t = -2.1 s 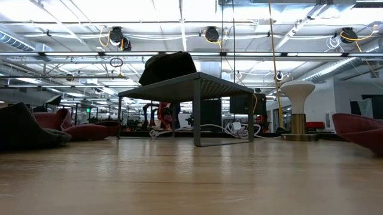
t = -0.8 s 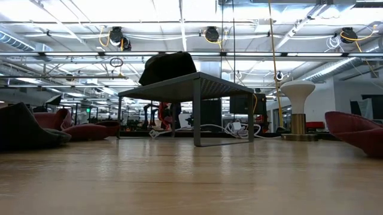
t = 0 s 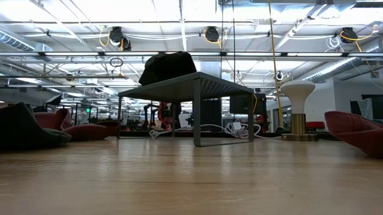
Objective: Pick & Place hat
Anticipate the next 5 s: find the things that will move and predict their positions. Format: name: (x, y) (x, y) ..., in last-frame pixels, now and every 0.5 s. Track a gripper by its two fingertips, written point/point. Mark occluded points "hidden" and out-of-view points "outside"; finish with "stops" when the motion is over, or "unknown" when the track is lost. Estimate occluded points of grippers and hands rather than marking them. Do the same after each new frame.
black cap: hidden hidden hidden hidden hidden hidden hidden hidden hidden (212, 5) (204, 11)

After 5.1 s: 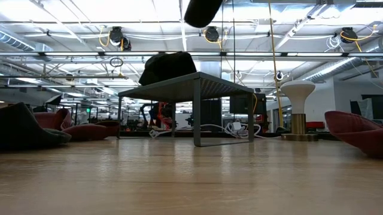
black cap: (202, 12) (181, 13) (168, 24) (160, 38) (158, 45) (165, 44) (165, 42) (162, 50) (158, 55) (159, 56) (161, 59)
robot's right gripper: outside outside outside (151, 12)/(151, 13) (150, 15)/(150, 16) (159, 10)/(160, 11) (159, 9)/(159, 10) (161, 20)/(161, 21) (155, 25)/(155, 26) (157, 21)/(157, 22) (167, 32)/(167, 33)

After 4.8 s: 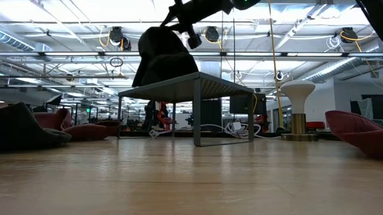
black cap: (160, 57) (162, 61) (164, 64) (165, 67) stops
robot's right gripper: (164, 26)/(164, 27) (169, 39)/(169, 40) (177, 49)/(178, 50) (173, 69)/(173, 70) (166, 57)/(173, 67) (181, 44)/(189, 56) (201, 32)/(209, 43) (203, 1)/(206, 19) outside/(209, 1) outside outside

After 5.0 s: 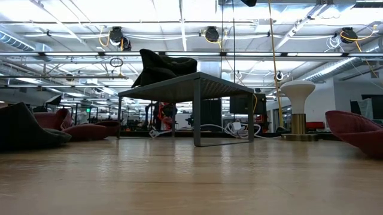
black cap: (27, 129) (27, 129) (27, 129) (28, 129) (30, 121) (34, 102) (37, 87) hidden hidden hidden hidden

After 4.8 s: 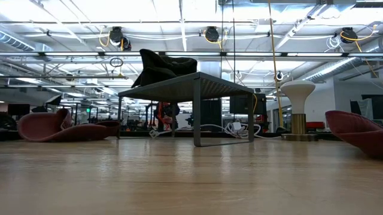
black cap: hidden hidden hidden hidden hidden (194, 7) (188, 16) (174, 19) (168, 28) (166, 46) (162, 57)
robot's left gripper: outside outside outside outside (139, 8)/outside outside outside outside outside stops
robot's right gripper: outside outside outside outside outside outside outside outside outside (161, 20)/(162, 20) (161, 32)/(161, 33)

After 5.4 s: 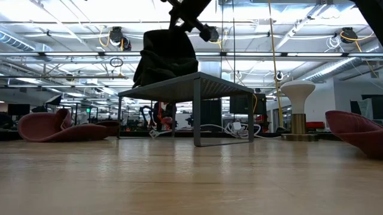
robot's left gripper: outside outside outside outside outside (109, 13)/(111, 7) (76, 55)/(82, 53) (54, 69)/(61, 70) (61, 100)/(73, 102) (66, 122)/(78, 126) (72, 131)/(85, 139)
robot's right gripper: (171, 33)/(171, 34) (166, 56)/(167, 57) (159, 58)/(163, 62) (173, 46)/(183, 55) (180, 41)/(192, 51) (198, 23)/(210, 34) outside/(216, 11) outside/(218, 3) outside/(218, 3) outside outside

